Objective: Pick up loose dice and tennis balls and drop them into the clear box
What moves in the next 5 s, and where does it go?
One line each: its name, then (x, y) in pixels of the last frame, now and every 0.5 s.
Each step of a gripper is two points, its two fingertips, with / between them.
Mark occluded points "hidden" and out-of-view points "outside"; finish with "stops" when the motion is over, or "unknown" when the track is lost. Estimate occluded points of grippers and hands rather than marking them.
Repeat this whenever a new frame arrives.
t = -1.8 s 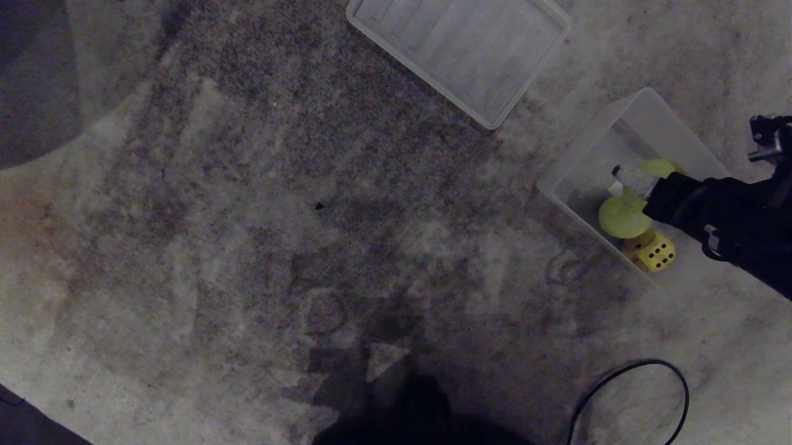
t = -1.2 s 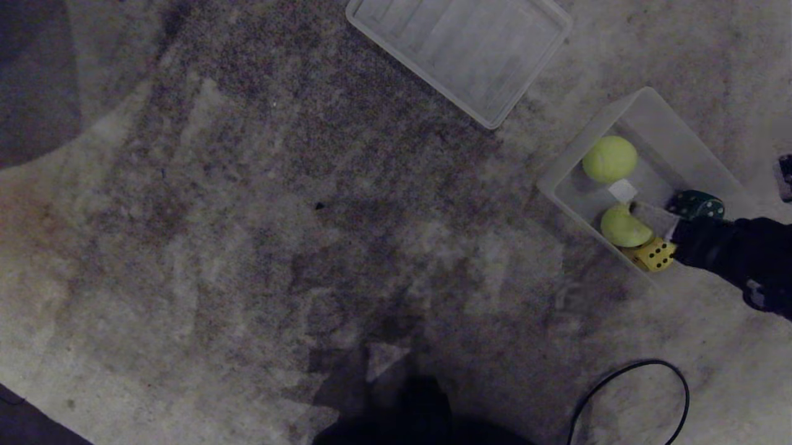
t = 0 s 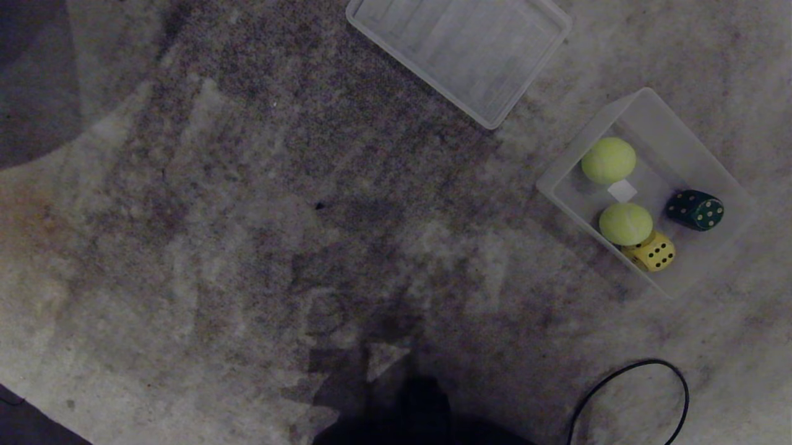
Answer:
yellow-green tennis ball: (609, 161) (609, 161) (600, 166) (577, 182) (558, 199) (543, 216) (532, 233) (523, 249) (516, 265) (510, 282) (506, 297)
yellow-green tennis ball: (626, 225) (626, 225) (619, 227) (598, 237) (579, 248) (565, 261) (555, 274) (545, 288) (538, 302) (533, 317) (528, 330)
red die: hidden hidden hidden hidden hidden hidden (0, 36) (43, 62) (89, 92) (133, 123) (162, 145)

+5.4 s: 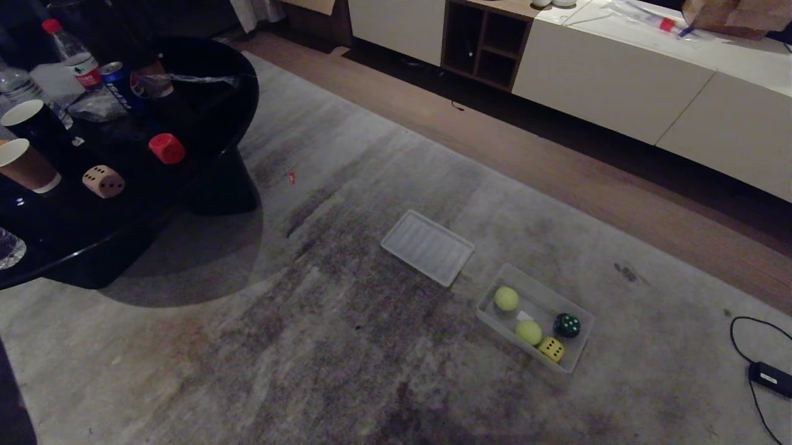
yellow-green tennis ball: (506, 299) (577, 329) hidden hidden hidden hidden hidden hidden hidden hidden hidden
yellow-green tennis ball: (528, 333) (597, 370) hidden hidden hidden hidden hidden hidden hidden hidden hidden
red die: (167, 148) (289, 116) (369, 114) (447, 115) (517, 119) (530, 152) (544, 185) (559, 221) (579, 269) (591, 299) (599, 320)

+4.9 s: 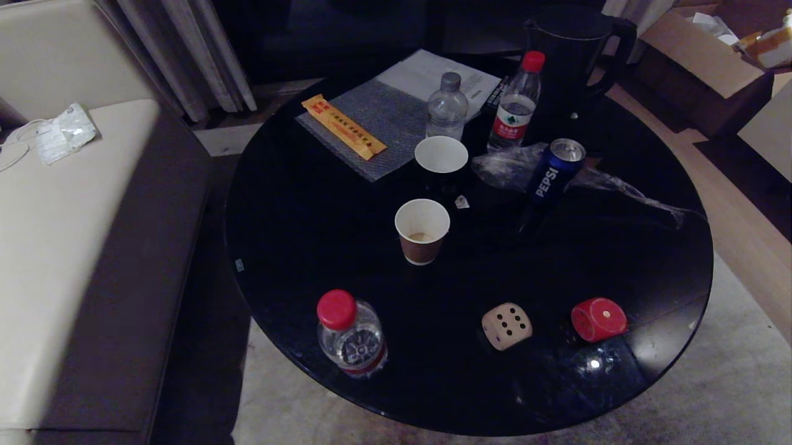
red die: (599, 320) (599, 320) (599, 320) (599, 320) (599, 320) (599, 320) (599, 320) (604, 321) (618, 325) (623, 330) (624, 331)
robot's right gripper: outside outside (771, 365)/(773, 365) (627, 312)/(644, 310) (588, 324)/(625, 315) (567, 313)/(611, 303) (563, 314)/(611, 303) (575, 321)/(602, 310) (590, 326)/(616, 315) (588, 335)/(623, 319) (591, 345)/(636, 320)

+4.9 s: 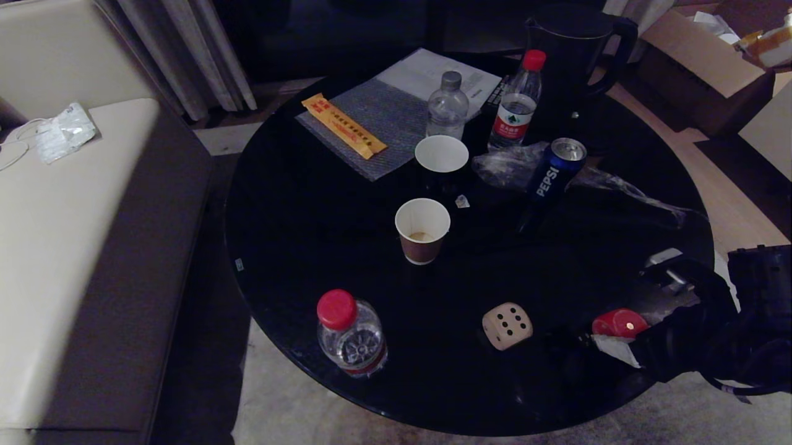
red die: (622, 331) (627, 330) (675, 342) (729, 361) hidden hidden hidden hidden hidden hidden hidden
robot's right gripper: (591, 344)/(634, 320) (601, 341)/(629, 326) (623, 336)/(653, 324) (695, 367)/(734, 356) outside outside outside stops

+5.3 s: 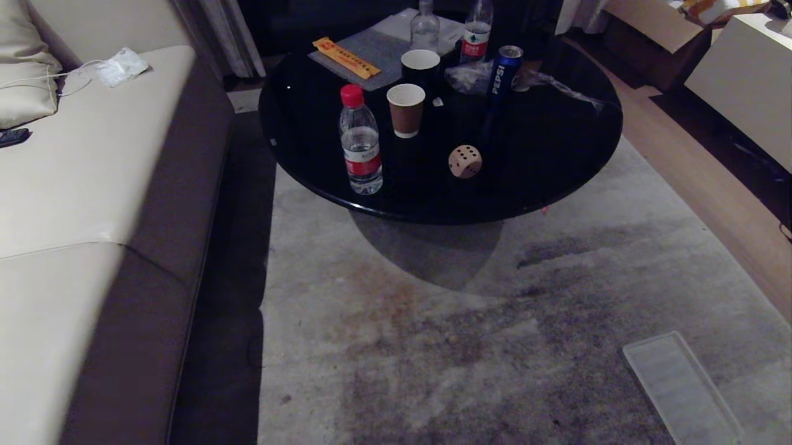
yellow-green tennis ball: hidden hidden hidden (658, 388) (585, 336) (530, 308) (533, 299) (540, 283) (547, 267) (557, 252) (569, 237)
yellow-green tennis ball: hidden hidden hidden (676, 436) (608, 377) (555, 343) (558, 335) (563, 321) (571, 307) (581, 293) (591, 281)

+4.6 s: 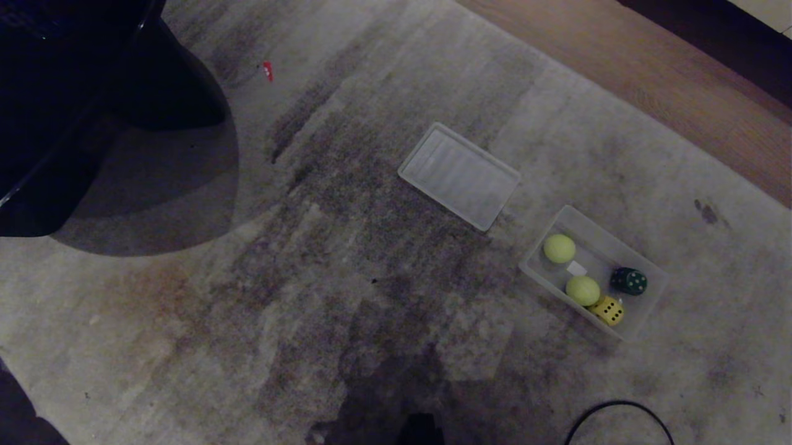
yellow-green tennis ball: (559, 248) (571, 235) stops
yellow-green tennis ball: (583, 290) (593, 279) (594, 278) (594, 278) (595, 278) (595, 275) (595, 267) stops
red die: hidden hidden hidden hidden hidden (646, 258) (621, 247) (614, 244) stops
robot's right gripper: outside outside outside (779, 356)/outside (657, 249)/(688, 262) (639, 264)/(665, 277) (632, 266)/(675, 287) (670, 292)/(706, 306) (753, 407)/(755, 407) outside outside

